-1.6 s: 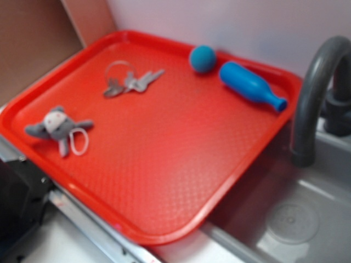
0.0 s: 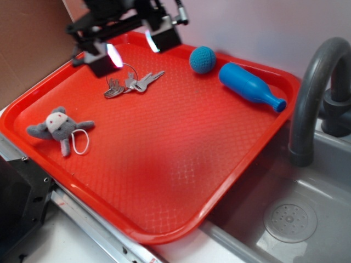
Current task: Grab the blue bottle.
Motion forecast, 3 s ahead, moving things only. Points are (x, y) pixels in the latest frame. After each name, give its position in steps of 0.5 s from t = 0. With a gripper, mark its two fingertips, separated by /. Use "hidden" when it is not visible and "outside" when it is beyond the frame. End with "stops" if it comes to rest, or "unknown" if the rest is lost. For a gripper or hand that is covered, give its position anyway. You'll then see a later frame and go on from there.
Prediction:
blue plastic bottle: (249, 85) (249, 85) (248, 86) (245, 89) (243, 94) (137, 51) (32, 8)
black robot gripper: (111, 70)/(163, 48) (166, 73)/(215, 48) (204, 81)/(250, 58) (218, 99)/(262, 81) (222, 105)/(264, 90) (143, 57)/(155, 47) (65, 9)/(47, 3)

